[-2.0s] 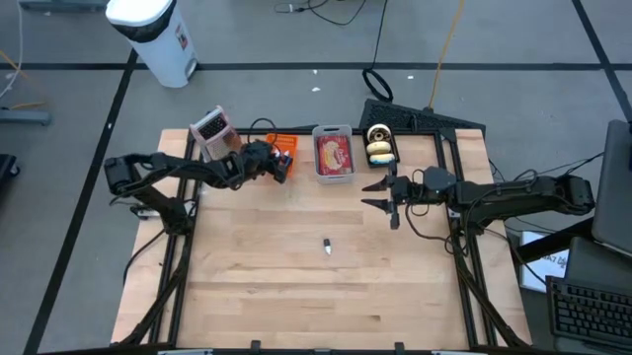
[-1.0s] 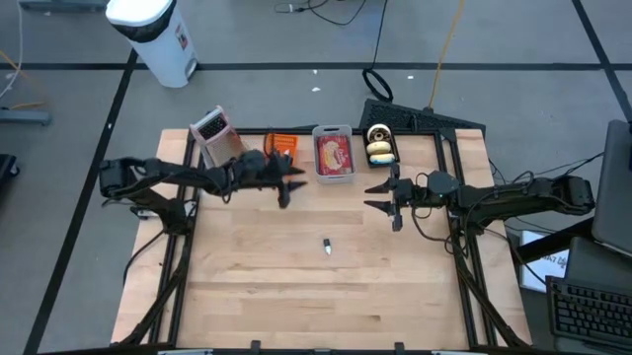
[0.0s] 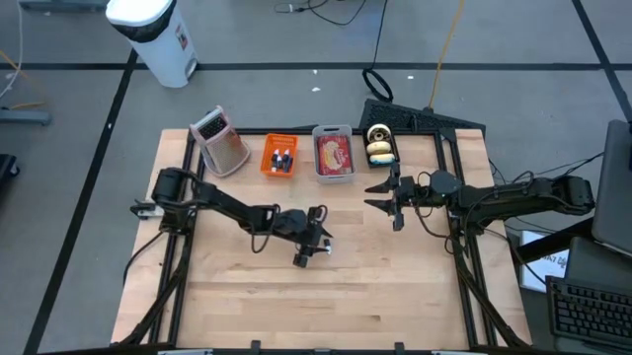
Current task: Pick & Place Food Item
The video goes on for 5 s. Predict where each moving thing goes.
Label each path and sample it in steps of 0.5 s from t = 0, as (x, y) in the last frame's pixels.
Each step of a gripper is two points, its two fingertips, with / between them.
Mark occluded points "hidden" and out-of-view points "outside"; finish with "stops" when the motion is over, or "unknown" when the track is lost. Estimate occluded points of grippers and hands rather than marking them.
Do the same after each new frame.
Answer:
small black bottle with white cap: (327, 246) (327, 246) (327, 246) (327, 246) (328, 248) (332, 248) (327, 220) (280, 152) stops
robot's left gripper: (332, 238)/(328, 250) (330, 235)/(326, 247) (330, 238)/(325, 250) (330, 238)/(325, 250) (331, 240)/(326, 252) (331, 242)/(328, 249) (326, 220)/(326, 224) (279, 157)/(280, 160) (276, 152)/(279, 154) (277, 149)/(280, 151) (278, 145)/(281, 148)
robot's right gripper: (364, 200)/(364, 191) (364, 200)/(364, 192) (364, 200)/(364, 191) (364, 200)/(364, 191) (364, 200)/(364, 191) (364, 200)/(364, 191) (364, 200)/(364, 192) (364, 198)/(364, 189) (365, 187)/(366, 178) stops

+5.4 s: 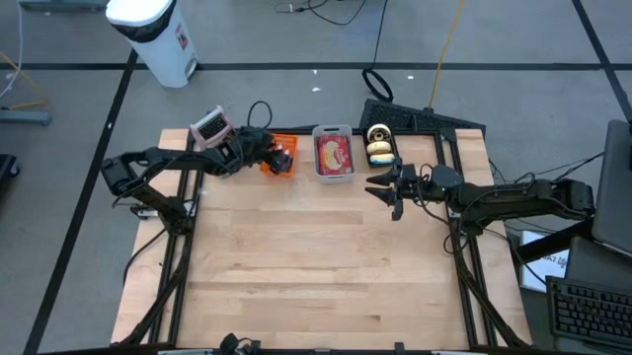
robot's left gripper: (275, 145)/(282, 150) (266, 152)/(272, 161) (244, 169)/(248, 181) (246, 182)/(248, 196) (243, 187)/(245, 201) (240, 188)/(242, 203) (247, 194)/(248, 208) stops
robot's right gripper: (365, 187)/(365, 180) (370, 183)/(370, 176) (390, 178)/(391, 170) (399, 176)/(400, 169) (408, 177)/(409, 169) (411, 182)/(412, 174) (403, 188)/(403, 180) (403, 203)/(402, 195) (397, 209)/(396, 201) stops

